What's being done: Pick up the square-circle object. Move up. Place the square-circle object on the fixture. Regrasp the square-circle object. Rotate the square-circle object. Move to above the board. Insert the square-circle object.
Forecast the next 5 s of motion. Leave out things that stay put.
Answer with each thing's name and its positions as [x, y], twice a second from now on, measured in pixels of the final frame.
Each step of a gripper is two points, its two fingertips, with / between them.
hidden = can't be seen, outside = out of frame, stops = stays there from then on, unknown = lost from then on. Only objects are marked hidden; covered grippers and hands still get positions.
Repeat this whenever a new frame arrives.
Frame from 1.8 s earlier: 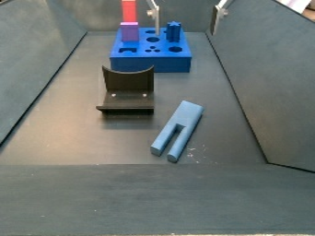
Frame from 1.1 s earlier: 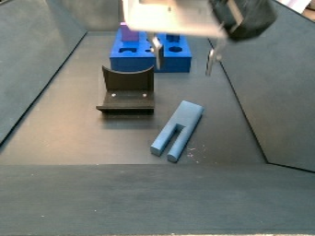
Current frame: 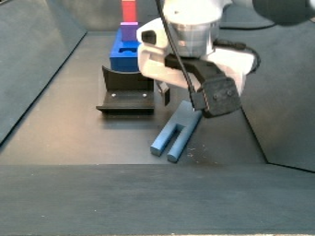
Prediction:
light blue two-pronged square-circle object: [179, 129] [179, 129] [176, 127] [177, 120] [178, 112] [179, 98] [180, 82] [181, 60] [172, 32] [158, 13] [142, 4]
gripper: [168, 104]/[202, 115] [169, 111]/[202, 124] [178, 114]/[193, 119] [179, 112]/[193, 117] [181, 101]/[196, 107] [181, 89]/[197, 95] [183, 71]/[200, 77] [186, 50]/[205, 56] [175, 23]/[195, 28] [150, 2]/[170, 5] outside

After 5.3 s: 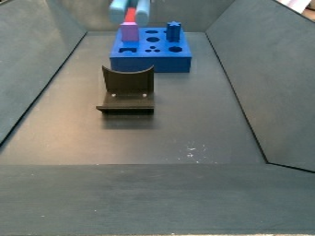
light blue two-pronged square-circle object: [130, 4] [127, 28] [129, 28] [132, 30] [132, 48] [132, 68] [131, 74] stops
gripper: outside/[146, 0] [119, 16]/[137, 18] [120, 15]/[138, 16] [122, 13]/[139, 12] [123, 29]/[139, 28] [123, 55]/[139, 55] [112, 51]/[146, 51] [107, 25]/[146, 25] [120, 17]/[160, 16] [144, 17]/[183, 17] [160, 35]/[195, 38]

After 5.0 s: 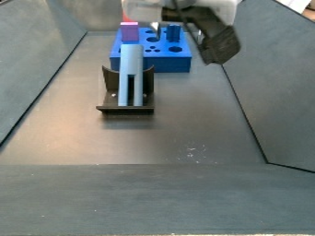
gripper: [160, 35]/[195, 38] [162, 49]/[192, 55] [164, 51]/[189, 58] [166, 54]/[185, 57] [170, 57]/[180, 51] [175, 61]/[177, 48] [177, 61]/[178, 47] [176, 61]/[179, 47] [161, 60]/[163, 46] [147, 60]/[146, 46] [138, 61]/[133, 46]

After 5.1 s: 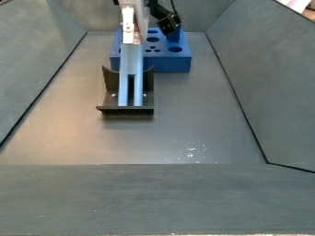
light blue two-pronged square-circle object: [131, 74] [136, 66] [160, 45] [190, 21] [195, 24] [199, 28] [202, 27] [202, 27] [202, 28] [202, 29] [202, 38]
gripper: [136, 61]/[131, 46] [136, 54]/[134, 47] [159, 31]/[160, 20] [194, 2]/outside [201, 2]/outside [203, 0]/outside outside outside outside outside outside

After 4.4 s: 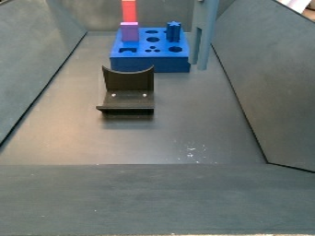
light blue two-pronged square-circle object: [202, 28] [202, 36] [201, 45] [199, 58] [197, 69] [197, 71] stops
gripper: outside outside [215, 12]/[195, 12] [209, 42]/[191, 42] [206, 52]/[189, 52] [206, 52]/[189, 52] [216, 49]/[178, 49] [224, 22]/[182, 20] [222, 20]/[185, 23] [217, 19]/[190, 26] [211, 17]/[196, 28]

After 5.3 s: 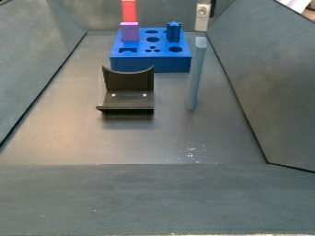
light blue two-pronged square-circle object: [196, 73] [196, 73] [196, 73] [196, 73] [196, 73] [196, 73] [196, 73] [196, 73] [199, 61] [201, 42] [204, 21]
gripper: [207, 17]/[201, 29] [200, 16]/[209, 29] [194, 17]/[216, 29] [188, 17]/[222, 28] [184, 19]/[225, 26] [183, 21]/[226, 24] [184, 26]/[225, 27] [181, 51]/[219, 51] [189, 50]/[207, 50] [192, 20]/[212, 22] outside

